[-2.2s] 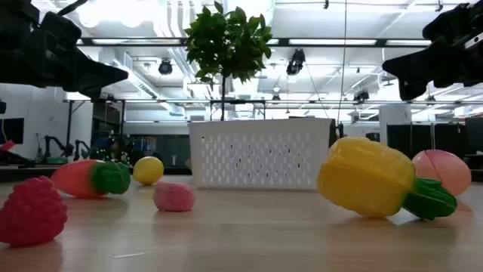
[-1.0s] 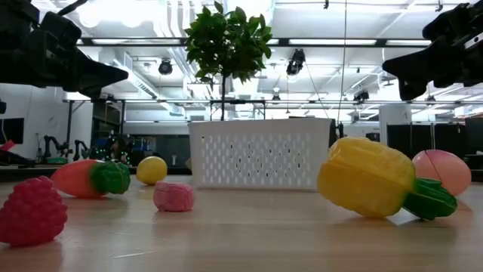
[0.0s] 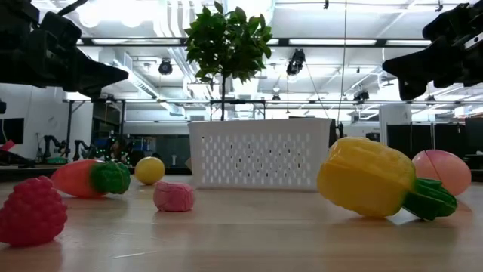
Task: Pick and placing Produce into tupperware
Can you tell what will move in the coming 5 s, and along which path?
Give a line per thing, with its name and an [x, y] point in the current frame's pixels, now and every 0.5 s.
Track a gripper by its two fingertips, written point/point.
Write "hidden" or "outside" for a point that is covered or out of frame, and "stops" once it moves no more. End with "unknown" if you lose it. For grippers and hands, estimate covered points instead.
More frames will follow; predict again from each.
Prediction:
yellow toy lemon: [149, 171] [143, 171] [142, 171] [149, 171] [158, 171] [166, 171] [175, 171] [181, 171] stops
robot's left gripper: [124, 77]/[124, 77] [124, 77]/[124, 77] [124, 77]/[124, 77] [124, 77]/[124, 77] [124, 77]/[124, 77] [125, 68]/[125, 68] [127, 56]/[127, 56] [125, 31]/[122, 25] [125, 30]/[122, 23] [123, 23]/[119, 15] [125, 27]/[122, 20]
robot's right gripper: [384, 67]/[384, 67] [384, 67]/[384, 67] [384, 67]/[384, 67] [384, 67]/[384, 67] [383, 65]/[383, 65] [383, 43]/[383, 43] [383, 29]/[383, 29] [365, 13]/[362, 28] [355, 63]/[361, 71] [375, 124]/[384, 126] [378, 167]/[388, 164]

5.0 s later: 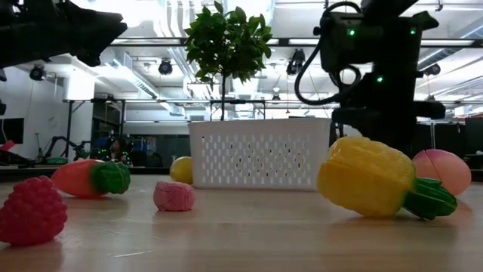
yellow toy lemon: [184, 171] [165, 171] [143, 170] [121, 170] [101, 170] [88, 170] [89, 170] [95, 170] [105, 170] [119, 170] [136, 170]
white perforated basket: [260, 154] [256, 154] [256, 154] [256, 154] [256, 154] [256, 154] [256, 154] [256, 154] [256, 154] [269, 155] [272, 155]
small yellow toy banana: hidden hidden hidden hidden [312, 84] [300, 102] hidden hidden hidden hidden hidden
robot's left gripper: [125, 27]/[122, 20] [129, 33]/[126, 27] [129, 33]/[126, 27] [129, 33]/[126, 27] [129, 33]/[126, 27] [129, 32]/[126, 27] [129, 34]/[127, 28] [132, 37]/[129, 33] stops
robot's right gripper: [378, 167]/[388, 164] [375, 180]/[385, 178] [375, 184]/[383, 182] [387, 180]/[388, 180] [338, 114]/[338, 114] [298, 104]/[298, 104] [283, 122]/[283, 122] [286, 141]/[286, 141] [288, 145]/[290, 144] [306, 95]/[312, 93] [346, 7]/[349, 16]

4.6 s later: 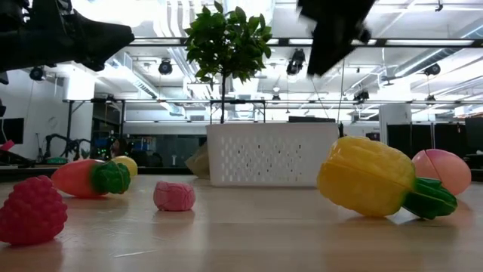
yellow toy lemon: [122, 170] [139, 170] [156, 171] [171, 171] [186, 171] [196, 172] stops
robot's right gripper: [312, 75]/[318, 74] outside/[374, 8] outside outside outside outside outside outside outside outside [351, 70]/[359, 74]

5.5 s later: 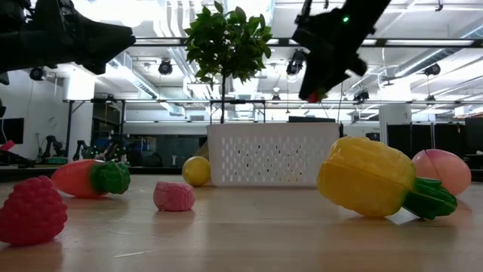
red toy strawberry with green top: [314, 94] [304, 112] hidden hidden hidden hidden hidden hidden hidden hidden hidden
robot's right gripper: [304, 97]/[309, 98] [295, 113]/[299, 115] [297, 143]/[301, 144] [287, 135]/[296, 136] [303, 68]/[308, 75] outside [385, 12]/[395, 30] [409, 43]/[420, 57] [409, 37]/[395, 60] [445, 100]/[417, 103] [443, 162]/[416, 144]

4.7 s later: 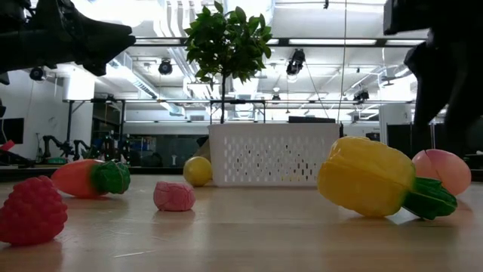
white perforated basket: [274, 155] [274, 155] [274, 155] [274, 155] [274, 155] [274, 155] [274, 155] [278, 155] [283, 155] stops
pink toy peach: [441, 174] [441, 174] [441, 174] [440, 171] [409, 133] [360, 120] [309, 115] [294, 133] [288, 157] [285, 167] [285, 167]
robot's right gripper: [447, 129]/[419, 123] [440, 176]/[415, 155] [444, 192]/[421, 172] [442, 189]/[424, 173] [408, 147]/[401, 142] [333, 85]/[334, 90] [291, 111]/[297, 113] [293, 145]/[297, 143] [281, 116]/[288, 118] [300, 37]/[303, 54] outside/[387, 24]

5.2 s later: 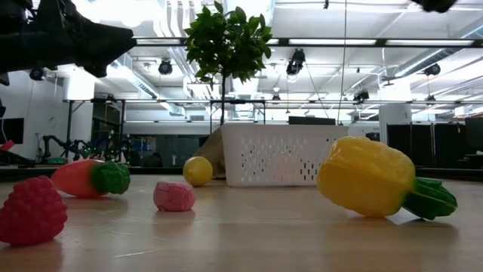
dark red toy berry: hidden hidden hidden hidden hidden hidden hidden [345, 91] [318, 109] [301, 119] hidden
robot's left gripper: [135, 43]/[132, 37] [135, 46]/[133, 40] [135, 49]/[134, 42] [135, 49]/[134, 43] [136, 51]/[135, 44] [138, 55]/[137, 49] stops
robot's right gripper: outside/[428, 9] outside outside outside outside outside outside [345, 91]/[345, 91] [304, 117]/[305, 117] [298, 123]/[299, 123] [286, 104]/[291, 107]

